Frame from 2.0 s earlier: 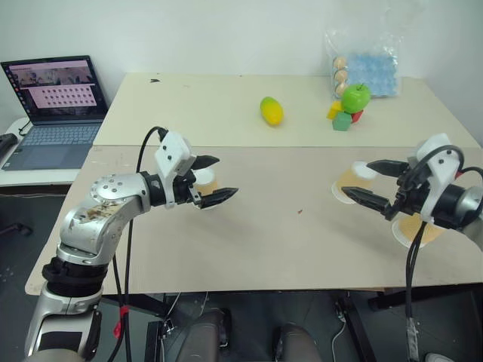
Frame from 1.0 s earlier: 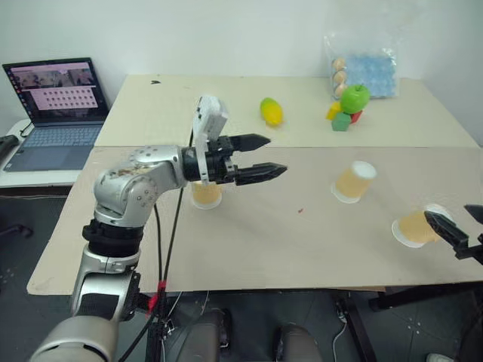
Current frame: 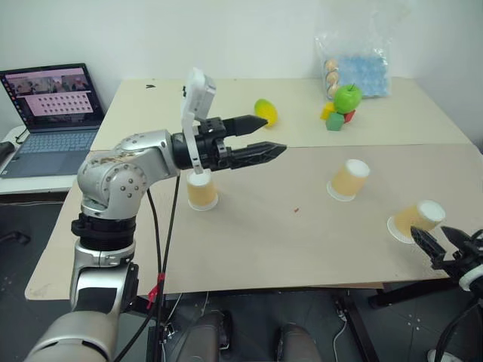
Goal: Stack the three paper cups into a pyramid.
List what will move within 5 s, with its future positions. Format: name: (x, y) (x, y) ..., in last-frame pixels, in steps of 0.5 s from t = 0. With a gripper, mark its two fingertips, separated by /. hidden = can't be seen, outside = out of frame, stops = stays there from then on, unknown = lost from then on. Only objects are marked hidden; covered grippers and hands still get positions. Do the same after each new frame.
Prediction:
tan paper cup: (416, 222) (416, 220) (417, 218) (391, 170) (292, 195) (275, 194) (275, 200) (278, 201) (274, 200) stops
tan paper cup: (348, 180) (347, 180) (346, 179) (346, 179) (349, 177) (349, 176) (349, 176) (350, 179) (344, 176) (344, 175) (342, 172)
left gripper: (288, 147)/(268, 121) (282, 151)/(263, 124) (275, 156)/(257, 127) (256, 193)/(246, 159) (242, 201)/(233, 167) (241, 202)/(231, 167) (244, 204)/(233, 169) (248, 204)/(236, 171) (251, 202)/(240, 169) stops
right gripper: (411, 226)/(440, 226) (409, 216)/(439, 215) (410, 207)/(438, 203) (378, 165)/(408, 143) (281, 190)/(301, 171) (263, 189)/(279, 171) (261, 195)/(278, 174) (374, 179)/(402, 161) (364, 181)/(392, 173) (352, 173)/(378, 166) (340, 168)/(366, 159)

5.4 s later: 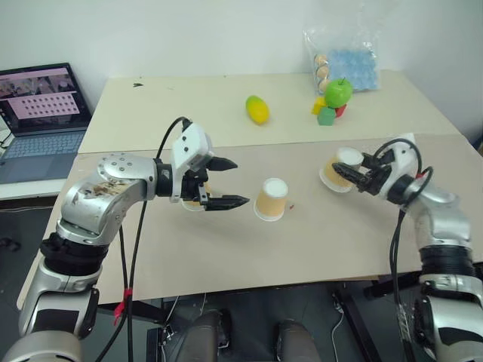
tan paper cup: (340, 170) (320, 200) (307, 204) (305, 203) (307, 203) (308, 203) (309, 204) (305, 202) stops
left gripper: (250, 200)/(239, 166) (252, 202)/(241, 167) (251, 201)/(240, 167) (251, 201)/(239, 167) (251, 202)/(239, 168) (251, 202)/(240, 168) (252, 201)/(241, 167) (251, 202)/(240, 168) (241, 198)/(228, 165) (223, 191)/(209, 161) (198, 183)/(181, 155)
right gripper: (331, 164)/(356, 153) (312, 198)/(333, 178) (299, 203)/(317, 183) (294, 199)/(310, 179) (300, 189)/(316, 169) (334, 217)/(349, 196) (326, 215)/(343, 195) (319, 210)/(335, 191) (319, 207)/(331, 183) (318, 202)/(326, 170) (309, 202)/(314, 166)

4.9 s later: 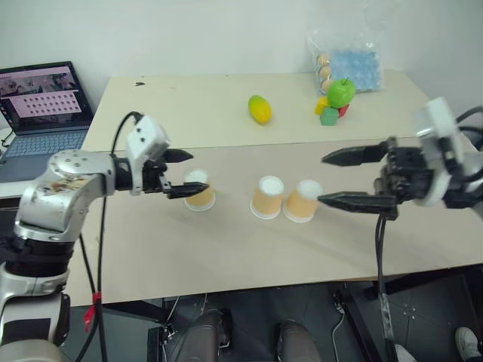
tan paper cup: (198, 190) (200, 190) (201, 189) (202, 189) (224, 143) (285, 145) (299, 162) (304, 170) stops
left gripper: (209, 186)/(194, 157) (205, 183)/(188, 157) (215, 184)/(197, 161) (217, 182)/(205, 166) (241, 136)/(227, 115) (309, 137)/(299, 113) (324, 158)/(317, 133) (328, 169)/(324, 144) (326, 173)/(322, 142) (305, 168)/(298, 136) (254, 161)/(242, 133)
right gripper: (317, 198)/(321, 160) (306, 190)/(314, 155) (304, 174)/(315, 142) (301, 166)/(314, 134) (305, 167)/(318, 134) (327, 173)/(343, 141) (328, 177)/(349, 144) (330, 176)/(353, 144) (334, 172)/(357, 141) (343, 176)/(367, 147) (363, 191)/(388, 168)

